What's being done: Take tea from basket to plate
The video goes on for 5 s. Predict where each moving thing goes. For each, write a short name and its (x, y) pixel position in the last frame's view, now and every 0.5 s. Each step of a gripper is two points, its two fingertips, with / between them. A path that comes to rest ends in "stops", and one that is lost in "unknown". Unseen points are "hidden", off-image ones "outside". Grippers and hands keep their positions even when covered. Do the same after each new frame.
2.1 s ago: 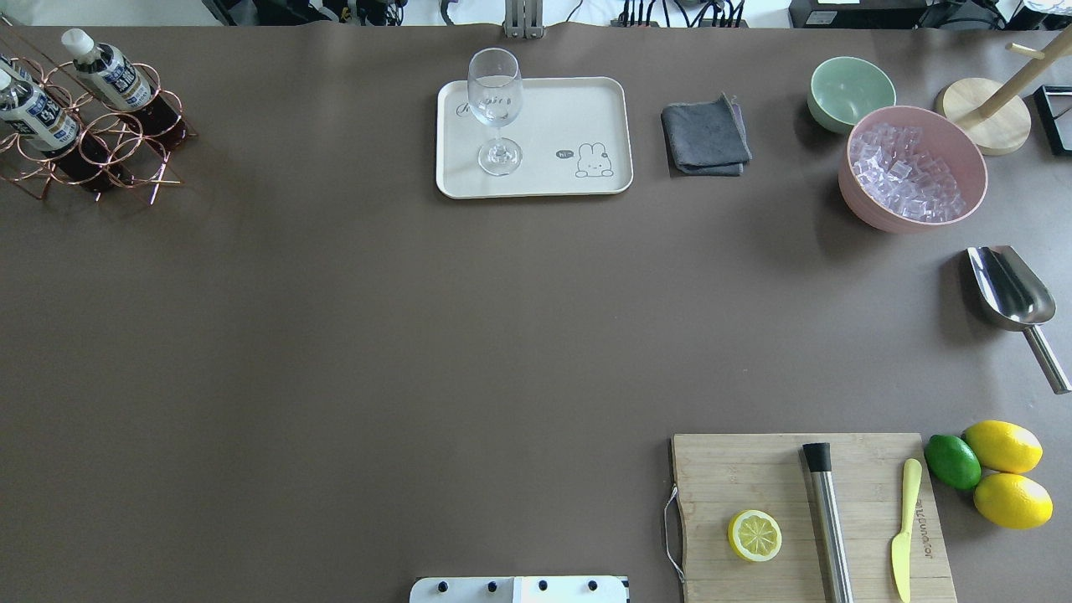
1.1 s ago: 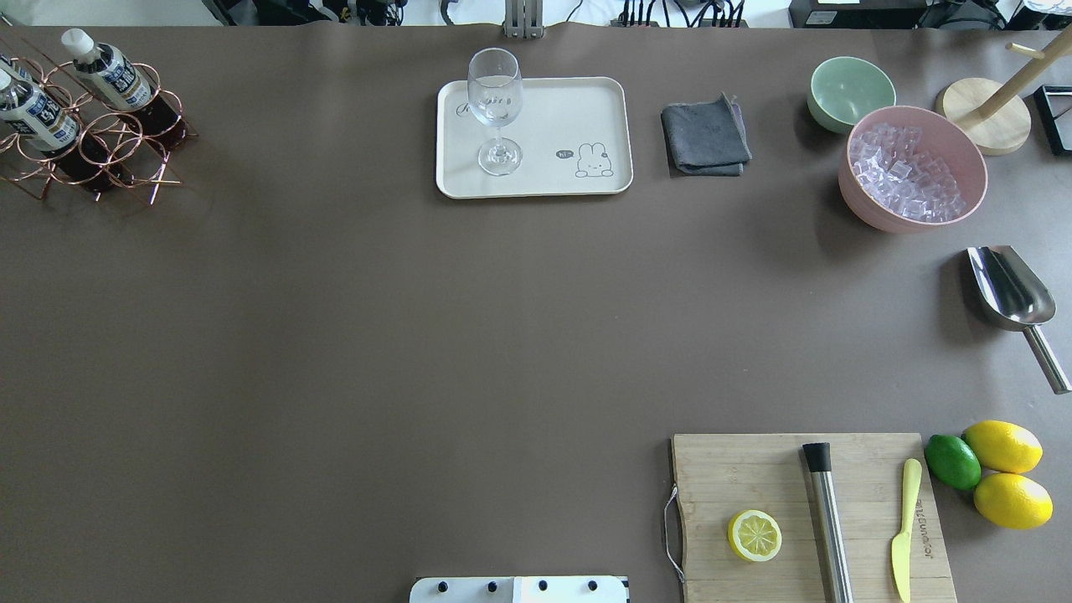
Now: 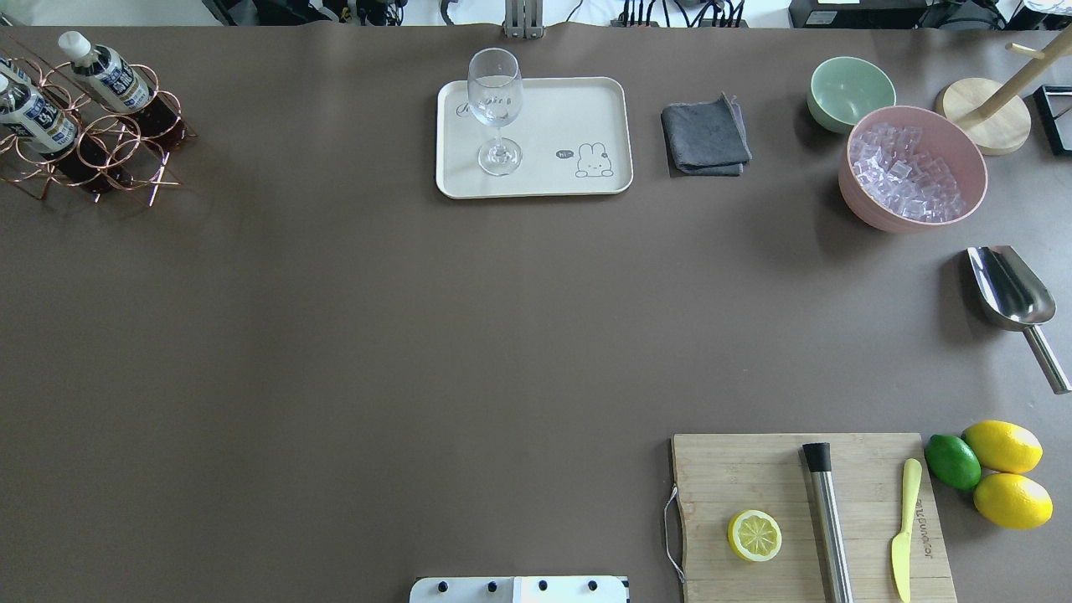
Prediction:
copper wire basket: (74, 127) (59, 142) (69, 171) (119, 232) (284, 320) (373, 367) (378, 372) (450, 388) (491, 392) (510, 384) (514, 394)
tea bottle with white cap: (126, 90) (103, 89) (124, 115) (202, 181) (373, 273) (452, 312) (466, 321) (531, 342) (566, 348) (580, 334) (587, 344)
tea bottle with white cap: (52, 132) (25, 159) (35, 190) (92, 249) (276, 348) (363, 397) (373, 397) (447, 412) (486, 416) (507, 409) (510, 416)
tea bottle with white cap: (7, 90) (2, 101) (6, 122) (35, 170) (211, 275) (299, 324) (300, 320) (373, 339) (413, 345) (429, 346) (437, 343)
robot's left gripper: outside outside outside (58, 158)/(69, 137) (237, 270)/(245, 248) (300, 313)/(306, 289) (381, 294)/(385, 272) (452, 325)/(455, 305) (490, 327)/(493, 308) (509, 347)/(512, 328) (524, 349)/(527, 330)
robot's right gripper: outside outside outside outside outside (1051, 205)/(1068, 163) (996, 156)/(1007, 101) (921, 166)/(930, 103) (826, 171)/(836, 103) (739, 200)/(749, 135) (691, 212)/(704, 152)

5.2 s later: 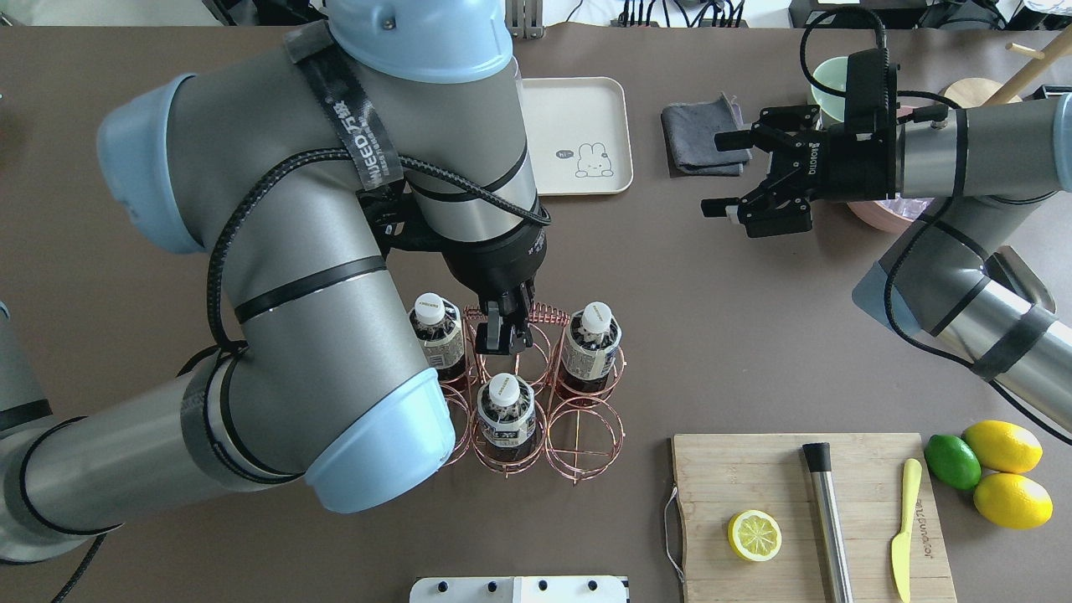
tea bottle with white cap: (588, 350) (588, 350) (588, 350) (587, 350) (586, 350) (586, 350) (586, 350) (590, 340) (595, 328) (623, 246) (665, 116)
robot's right gripper: (677, 223)/(690, 163) (636, 280)/(650, 215) (606, 344)/(620, 272) (597, 373)/(610, 301) (590, 372)/(602, 305) (579, 347)/(590, 289) (578, 333)/(586, 295) (582, 311)/(589, 285) (599, 260)/(607, 233) (635, 144)/(644, 117) outside

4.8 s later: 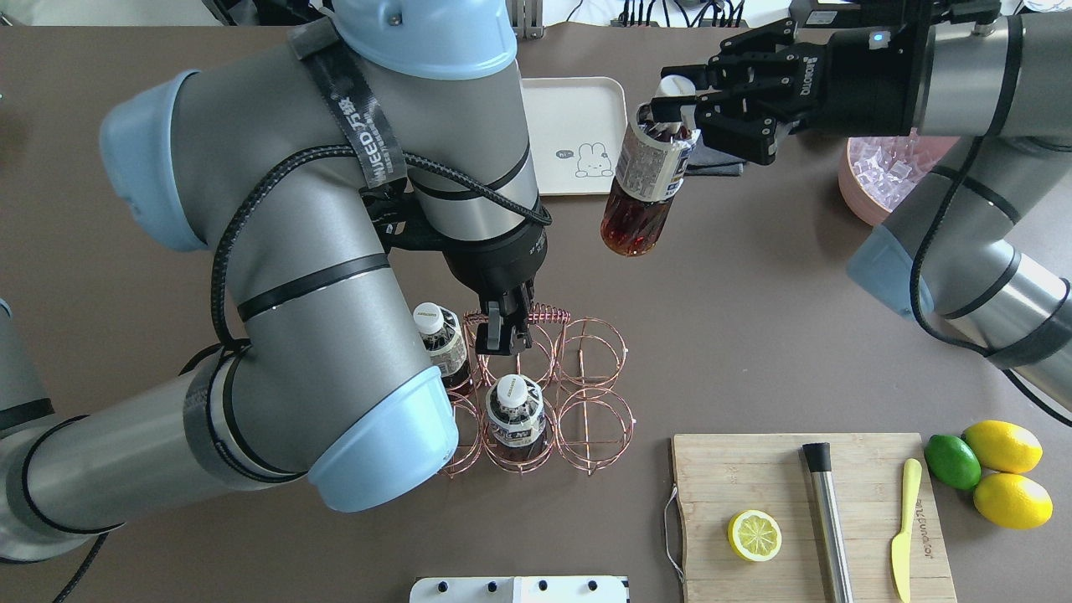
copper wire basket: (519, 394) (516, 389) (487, 333) (427, 300) (304, 234) (218, 229) (170, 203) (151, 144) (114, 117) (89, 100) (77, 97)
tea bottle with white cap: (648, 169) (683, 58) (649, 45) (621, 69) (602, 107) (599, 113) stops
tea bottle with white cap: (516, 419) (513, 412) (485, 358) (423, 325) (292, 256) (201, 246) (151, 214) (126, 154) (83, 129) (59, 113) (50, 110)
tea bottle with white cap: (440, 348) (437, 344) (410, 295) (348, 267) (228, 195) (142, 174) (96, 147) (79, 94) (44, 71) (22, 58) (14, 58)
robot's left gripper: (519, 351)/(523, 332) (495, 323)/(498, 305) (452, 279)/(454, 260) (321, 212)/(325, 194) (168, 161)/(176, 145) (54, 111)/(64, 97) (18, 64)/(29, 52) outside outside outside outside
robot's right gripper: (664, 71)/(675, 46) outside outside (608, 37)/(627, 23) (597, 63)/(616, 49) (595, 64)/(614, 50) (585, 76)/(632, 40) (594, 59)/(642, 18) (650, 46)/(690, 5) (755, 65)/(794, 46) (910, 100)/(948, 92)

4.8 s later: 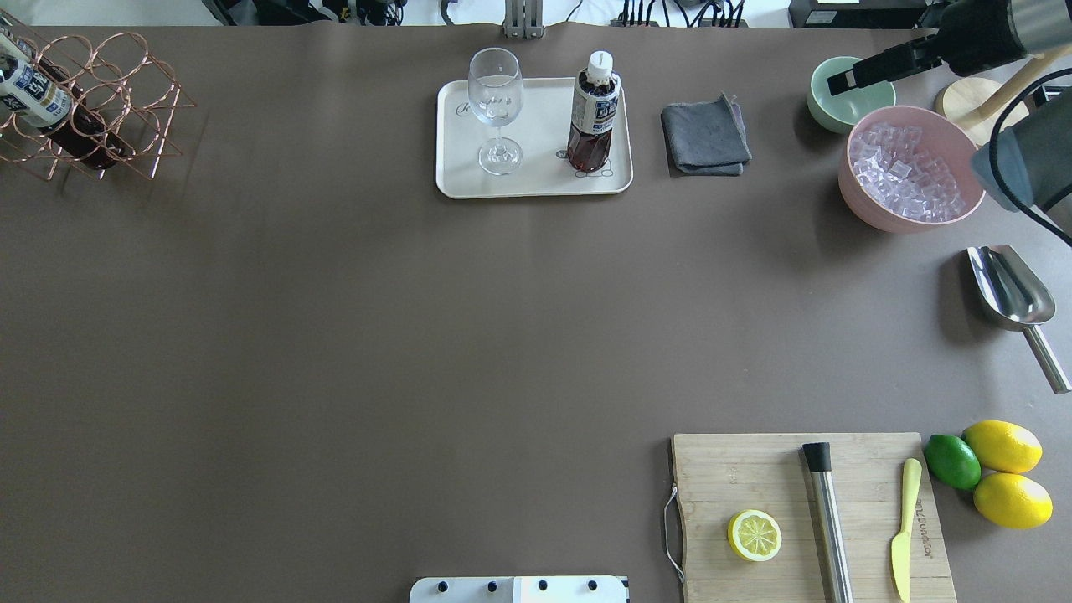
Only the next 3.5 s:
robot's right gripper: (833, 87)/(871, 76) (990, 122)/(1030, 118) outside outside outside outside outside outside

